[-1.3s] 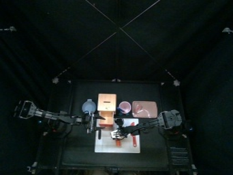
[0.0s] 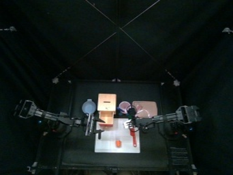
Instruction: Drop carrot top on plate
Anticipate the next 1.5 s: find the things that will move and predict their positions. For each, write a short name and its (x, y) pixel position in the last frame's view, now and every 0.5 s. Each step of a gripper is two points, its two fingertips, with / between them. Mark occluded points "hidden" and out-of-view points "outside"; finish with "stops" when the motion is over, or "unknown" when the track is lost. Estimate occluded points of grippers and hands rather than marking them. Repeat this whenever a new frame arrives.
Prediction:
right gripper: (129, 128)/(129, 125) (140, 115)/(141, 112) (142, 111)/(142, 108) (142, 111)/(142, 108)

